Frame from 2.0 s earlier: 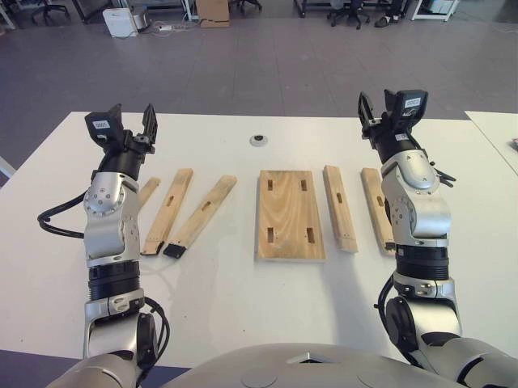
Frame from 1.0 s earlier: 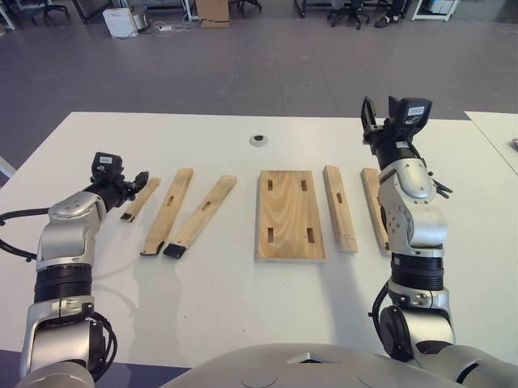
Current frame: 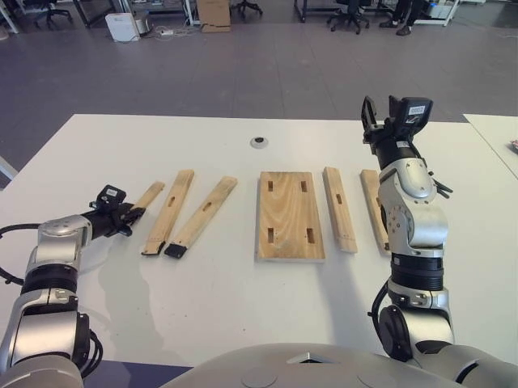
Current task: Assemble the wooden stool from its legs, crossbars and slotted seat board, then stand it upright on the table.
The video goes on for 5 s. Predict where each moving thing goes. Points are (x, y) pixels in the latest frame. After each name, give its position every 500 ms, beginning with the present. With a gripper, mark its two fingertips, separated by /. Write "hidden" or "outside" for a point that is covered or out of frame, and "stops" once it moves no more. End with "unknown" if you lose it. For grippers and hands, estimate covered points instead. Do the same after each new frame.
short wooden crossbar: (143, 203) (241, 111) (276, 98) (305, 128) (338, 163) (354, 174) (357, 175) (350, 179) (346, 181) (349, 180) (353, 147)
plain wooden leg: (341, 209) (341, 209) (341, 209) (341, 209) (341, 209) (341, 208) (341, 208) (339, 210) (339, 210) (341, 209) (333, 179)
left gripper: (134, 205)/(145, 209) (227, 118)/(240, 129) (262, 106)/(275, 118) (240, 122)/(255, 131) (208, 141)/(225, 147) (195, 149)/(214, 154) (196, 149)/(214, 154) (196, 149)/(215, 154) (196, 150)/(215, 154) (195, 150)/(214, 154) (197, 134)/(216, 139)
right gripper: (366, 96)/(391, 95) (307, 64)/(322, 67) (292, 63)/(306, 67) (315, 98)/(328, 100) (345, 140)/(357, 140) (361, 153)/(373, 153) (363, 154)/(376, 154) (353, 160)/(366, 161) (344, 174)/(359, 175) (339, 193)/(356, 193) (332, 179)/(350, 177)

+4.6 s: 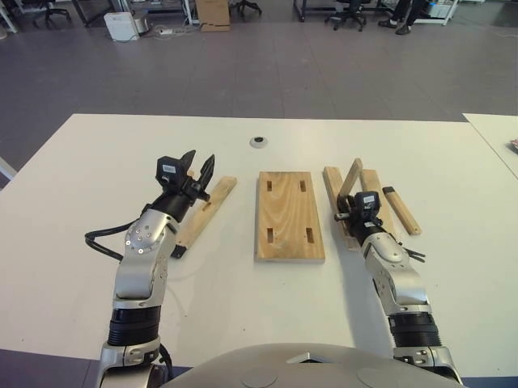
short wooden crossbar: (350, 180) (353, 139) (357, 98) (353, 67) (324, 75) (318, 85) (261, 130) (250, 209) (210, 229) stops
plain wooden leg: (342, 209) (331, 171) (320, 133) (302, 107) (265, 121) (260, 129) (220, 141) (223, 158) (223, 140) (248, 141) (267, 146)
left gripper: (195, 150)/(214, 154) (198, 130)/(217, 135) (201, 110)/(219, 115) (209, 94)/(225, 95) (234, 91)/(241, 79) (244, 93)/(248, 87) (214, 115)/(224, 122) (220, 130)/(227, 146) (217, 110)/(224, 124) (243, 106)/(246, 118) (232, 115)/(236, 126)
right gripper: (338, 196)/(355, 196) (331, 174)/(349, 172) (323, 153)/(342, 148) (313, 140)/(331, 132) (293, 164)/(307, 149) (289, 171)/(301, 157) (334, 144)/(342, 143) (340, 147)/(350, 146) (308, 160)/(318, 149) (275, 179)/(278, 154) (286, 181)/(297, 161)

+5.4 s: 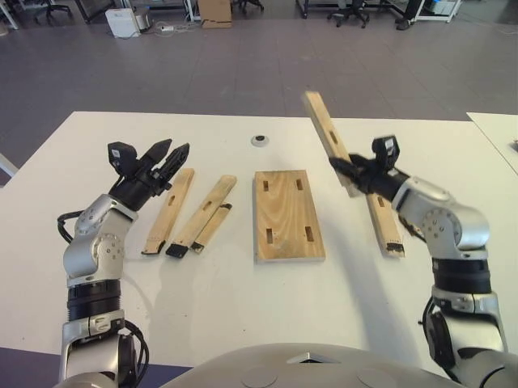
short wooden crossbar: (210, 229) (210, 229) (210, 228) (211, 228) (214, 230) (216, 218) (212, 155) (215, 126) (248, 126) (265, 134) (258, 131)
plain wooden leg: (332, 143) (343, 206) stops
left gripper: (172, 139)/(189, 143) (170, 155)/(192, 153) (195, 181)/(223, 188) (211, 219)/(235, 226) (210, 225)/(229, 232) (210, 216)/(220, 221) (207, 157)/(214, 156) (209, 132)/(219, 128) (240, 128)/(254, 134) (257, 134)/(271, 141) (251, 131)/(265, 138)
right gripper: (329, 159)/(349, 154) (335, 212)/(356, 209) (329, 202)/(361, 199) (327, 200)/(359, 196) (325, 198)/(356, 195) (324, 189)/(355, 187) (319, 157)/(348, 157) (291, 85)/(321, 86) (269, 103)/(281, 103) (254, 89)/(278, 94) (258, 90)/(275, 90)

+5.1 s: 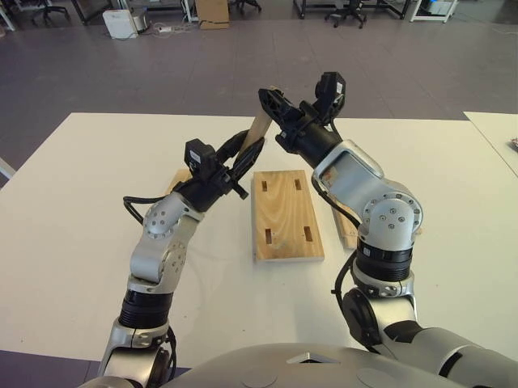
short wooden crossbar: (257, 131) (338, 163) (357, 174) (351, 179) (336, 189) (342, 185) (349, 184) (350, 182) (341, 96) (327, 44) (308, 64)
plain wooden leg: (342, 207) (342, 207) (342, 208) (341, 209) (332, 215) (337, 211) (342, 210) (342, 208) (306, 130) (258, 76) (237, 104)
left gripper: (250, 130)/(264, 137) (209, 138)/(226, 143) (196, 141)/(214, 144) (191, 141)/(210, 144) (191, 137)/(210, 142) (192, 138)/(211, 142) (193, 147)/(212, 150) (189, 148)/(208, 151) (200, 94)/(206, 88) (216, 59)/(210, 37) (226, 68)/(218, 48)
right gripper: (259, 90)/(275, 90) (341, 136)/(354, 137) (359, 151)/(372, 153) (352, 157)/(365, 159) (334, 170)/(349, 171) (335, 177)/(354, 174) (336, 213)/(359, 209) (339, 222)/(360, 218) (315, 161)/(334, 154) (281, 132)/(298, 120) (271, 159)/(285, 143)

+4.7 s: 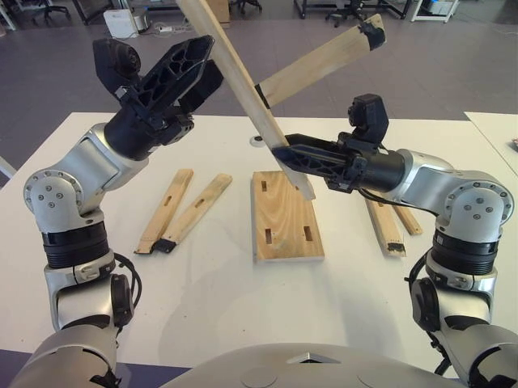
short wooden crossbar: (321, 62) (297, 66) (278, 74) (273, 139) (286, 184) (294, 203) (299, 215) (299, 225) stops
plain wooden leg: (244, 86) (231, 119) (223, 108) (222, 149) (237, 185) (246, 201) (251, 212) (250, 223) stops
slotted wooden seat board: (287, 215) (287, 215) (287, 215) (287, 215) (287, 215) (285, 218) (286, 220) (285, 225) stops
left gripper: (219, 66)/(213, 36) (231, 70)/(222, 59) (215, 67)/(218, 58) (229, 115)/(236, 125) (251, 158)/(256, 178) (261, 178)/(265, 200) (267, 193)/(270, 216) (255, 215)/(262, 245) (204, 210)/(225, 234) (187, 209)/(208, 226) (183, 207)/(202, 219)
right gripper: (271, 150)/(286, 136) (270, 167)/(284, 149) (270, 156)/(277, 146) (330, 143)/(338, 142) (357, 132)/(365, 132) (357, 130)/(366, 130) (354, 129)/(363, 129) (350, 127)/(359, 127) (344, 131)/(354, 131) (340, 137)/(350, 137) (338, 137)/(347, 137)

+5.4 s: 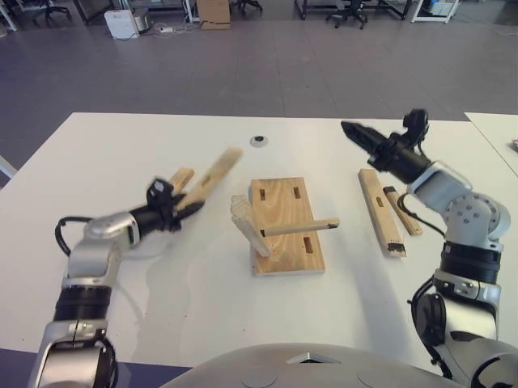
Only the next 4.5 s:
short wooden crossbar: (299, 227) (299, 227) (299, 227) (299, 227) (299, 227) (293, 227) (282, 224) (272, 220) (264, 216) (258, 215)
plain wooden leg: (250, 226) (250, 226) (250, 226) (250, 226) (250, 226) (243, 224) (232, 218) (223, 214) (216, 214) (211, 217)
wooden leg with black tip: (199, 192) (241, 149) (283, 105) (317, 118) (346, 170) (354, 203) (339, 206) (326, 207) (314, 206) (304, 203)
slotted wooden seat board: (285, 226) (285, 226) (285, 226) (285, 226) (285, 226) (281, 226) (275, 225) (267, 222) (259, 219) (254, 221)
left gripper: (188, 194)/(205, 202) (207, 159)/(217, 167) (226, 125)/(230, 133) (224, 131)/(229, 137) (210, 163)/(218, 167) (202, 178)/(212, 181) (205, 178)/(213, 183) (207, 183)/(216, 187) (209, 187)/(220, 190) (210, 184)/(221, 187)
right gripper: (341, 122)/(350, 123) (336, 83)/(340, 87) (331, 44)/(331, 50) (342, 71)/(339, 70) (363, 142)/(359, 128) (367, 186)/(361, 165) (351, 193)/(347, 171) (336, 198)/(334, 175) (322, 201)/(319, 177) (310, 198)/(305, 175)

